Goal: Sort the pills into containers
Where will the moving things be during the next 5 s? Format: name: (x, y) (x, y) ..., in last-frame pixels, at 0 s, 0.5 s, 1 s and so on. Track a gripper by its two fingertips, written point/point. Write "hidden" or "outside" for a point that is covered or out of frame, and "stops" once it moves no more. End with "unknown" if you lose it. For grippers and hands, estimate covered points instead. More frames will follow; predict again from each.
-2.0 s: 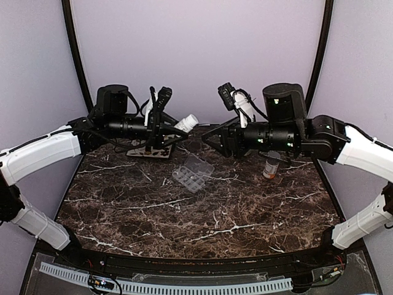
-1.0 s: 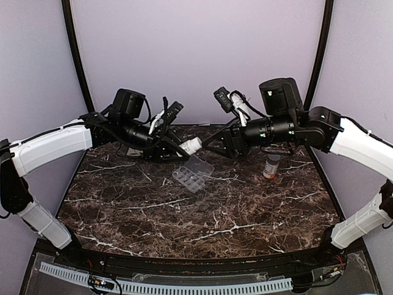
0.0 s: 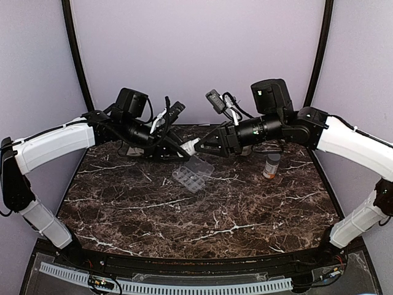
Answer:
small white pill bottle: (190, 147) (190, 148) (189, 146) (189, 141) (187, 141) (187, 132) (193, 136) (186, 125) (200, 138) (198, 140) (196, 139)
robot's left gripper: (191, 153)/(188, 158) (191, 154)/(188, 158) (191, 151)/(189, 156) (190, 142)/(192, 150) (184, 140)/(189, 149) (180, 130)/(187, 139) (187, 131)/(194, 141) (184, 122)/(189, 131) (200, 145)/(198, 151) stops
robot's right gripper: (195, 147)/(202, 142) (194, 144)/(198, 141) (194, 141)/(197, 140) (192, 135)/(196, 135) (188, 136)/(192, 138) (185, 125)/(190, 127) (189, 118)/(198, 122) (203, 116)/(213, 118) (209, 124)/(218, 121) (202, 134)/(211, 129) (201, 140)/(205, 137)

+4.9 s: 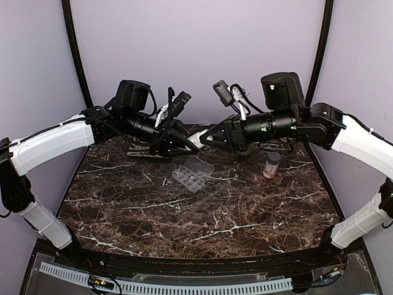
small white pill bottle: (197, 140) (195, 137) (193, 139) (191, 134) (189, 134) (204, 136) (221, 140) (242, 141) (262, 142) (273, 149) (284, 156)
robot's left gripper: (200, 145)/(197, 151) (199, 144)/(197, 150) (193, 142)/(197, 151) (185, 133)/(192, 142) (185, 122)/(201, 142) (163, 121)/(183, 141) (148, 125)/(168, 140) (149, 129)/(168, 143) (151, 131)/(169, 145) stops
robot's right gripper: (200, 139)/(206, 135) (199, 138)/(203, 136) (192, 137)/(197, 137) (186, 131)/(192, 132) (181, 133)/(187, 135) (194, 132)/(201, 133) (220, 132)/(228, 131) (240, 143)/(247, 142) (263, 132)/(270, 132) (280, 137)/(287, 138) (283, 150)/(289, 151)

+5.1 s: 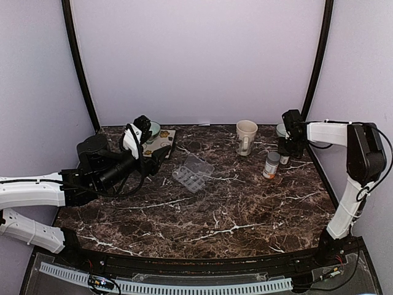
robot's left gripper: (152, 133)/(170, 147) (152, 132)/(170, 146) (152, 133)/(170, 147) (152, 132)/(170, 147) (152, 132)/(170, 147) (152, 132)/(170, 147) (152, 133)/(170, 147) (153, 133)/(170, 147) (154, 135)/(172, 148) (150, 150)/(167, 157) (151, 167)/(165, 169)
robot's right gripper: (284, 152)/(290, 153) (283, 153)/(289, 154) (283, 153)/(289, 154) (286, 150)/(291, 151) (289, 153)/(295, 155) (287, 156)/(294, 158) (286, 156)/(295, 158) (289, 147)/(298, 150) (274, 124)/(284, 126) (232, 149)/(239, 148) (216, 153)/(221, 152)

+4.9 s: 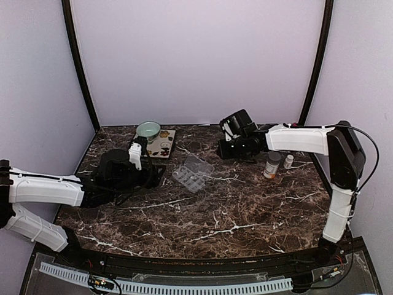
robot's left gripper: (149, 163)/(164, 167) (158, 179)/(164, 179) (171, 183)/(171, 183) (177, 187)/(177, 187) (180, 187)/(180, 187) (181, 186)/(181, 186) (181, 185)/(181, 185) (181, 185)/(181, 185) (181, 185)/(181, 185) (178, 186)/(178, 186) (176, 187)/(176, 187)
robot's right gripper: (218, 153)/(223, 152) (214, 157)/(218, 156) (213, 157)/(217, 156) (211, 160)/(215, 160) (210, 159)/(213, 159) (209, 161)/(212, 161) (208, 162)/(211, 162) (203, 165)/(206, 165) (196, 167)/(199, 167) (191, 168)/(194, 167) (188, 173)/(191, 173)

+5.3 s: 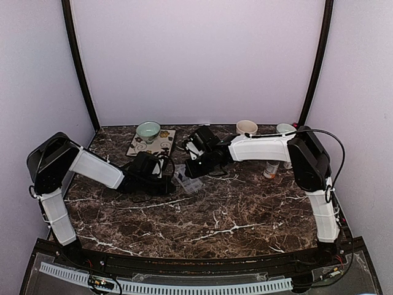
robot's left gripper: (174, 188)/(174, 188) (171, 189)/(171, 189) (170, 188)/(170, 188) (173, 183)/(173, 183) (174, 176)/(176, 175) (173, 164)/(174, 164) (179, 166)/(179, 166) stops
robot's right gripper: (186, 175)/(189, 174) (184, 179)/(187, 178) (184, 180)/(187, 179) (184, 180)/(186, 179) (183, 180)/(186, 179) (182, 179)/(186, 178) (182, 179)/(186, 178) (182, 179)/(186, 178) (183, 179)/(190, 177) (182, 182)/(198, 176) (180, 186)/(198, 178)

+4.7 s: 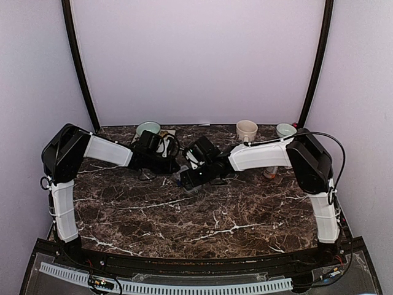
clear plastic pill organizer: (187, 179) (188, 179) (188, 179) (189, 179) (189, 179) (192, 176) (194, 175) (197, 174) (199, 174) stops
robot's left gripper: (179, 169)/(179, 169) (179, 169)/(179, 169) (179, 168)/(179, 168) (179, 168)/(179, 168) (168, 153)/(175, 152) (154, 152)/(162, 150) (152, 154)/(160, 151) (152, 154)/(159, 151) (144, 147)/(154, 145) (118, 140)/(129, 139) (110, 136)/(123, 135)
robot's right gripper: (182, 184)/(199, 177) (178, 185)/(196, 177) (176, 184)/(194, 176) (179, 183)/(193, 177) (180, 181)/(196, 176) (188, 173)/(204, 174) (193, 172)/(210, 173) (192, 173)/(215, 173) (190, 164)/(216, 160) (220, 140)/(248, 137) (274, 130)/(302, 134)

